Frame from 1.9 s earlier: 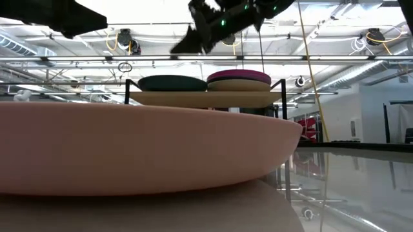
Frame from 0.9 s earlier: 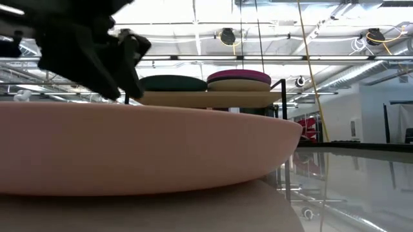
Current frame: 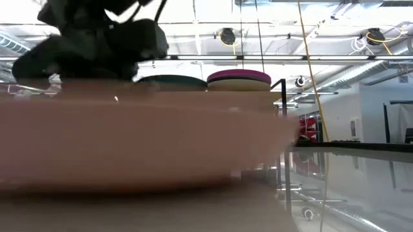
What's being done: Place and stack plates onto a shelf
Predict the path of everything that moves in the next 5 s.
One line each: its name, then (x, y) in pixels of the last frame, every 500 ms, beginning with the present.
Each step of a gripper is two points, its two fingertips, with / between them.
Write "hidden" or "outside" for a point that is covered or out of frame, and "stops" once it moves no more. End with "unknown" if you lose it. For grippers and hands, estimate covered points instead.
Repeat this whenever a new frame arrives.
pink plate: (131, 138) (129, 119) (129, 88) (145, 58) (168, 47) (170, 61) (171, 74) (172, 79) stops
robot's left gripper: (149, 142)/(125, 145) (150, 151)/(136, 153) (155, 107)/(154, 107) (155, 34)/(155, 33) (158, 43)/(158, 43) (157, 66)/(158, 65) (151, 54)/(156, 51) outside outside (140, 15)/(136, 5) (139, 9)/outside
robot's right gripper: outside outside outside outside outside outside (226, 11)/(225, 13) (349, 91)/(336, 92) outside/(408, 137) outside/(403, 108) outside

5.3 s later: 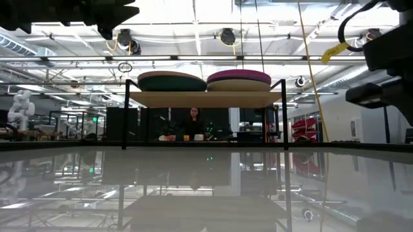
dark gray plate: hidden (315, 89) (244, 63) (173, 38) (172, 61) (172, 74) stops
dark green plate: hidden hidden hidden hidden hidden hidden hidden hidden (2, 137) (119, 41) (159, 42)
robot's left gripper: (139, 9)/outside (139, 10)/outside (134, 3)/outside (128, 11)/(124, 1) (128, 12)/(124, 3) (119, 51)/(113, 44) (21, 125)/outside outside outside (126, 34)/(126, 34) (153, 61)/(153, 60)
robot's right gripper: outside (292, 56)/(292, 56) (241, 10)/(241, 10) (199, 51)/(199, 51) (198, 68)/(200, 69) (202, 15)/(209, 23) outside outside outside outside/(234, 7) outside/(237, 8)

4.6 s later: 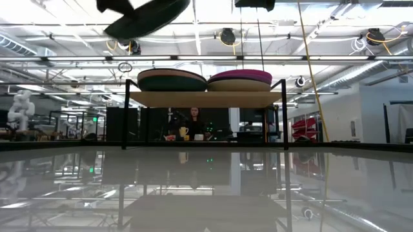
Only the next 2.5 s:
dark green plate: (148, 17) (161, 49) (172, 74) stops
robot's left gripper: (137, 21)/(137, 21) (153, 70)/(153, 70) (155, 65)/(161, 61) outside outside (96, 16)/(96, 16)
robot's right gripper: outside/(234, 6) outside/(238, 9) (238, 2)/(239, 10) outside (293, 33)/(293, 33) (308, 40)/(308, 40)

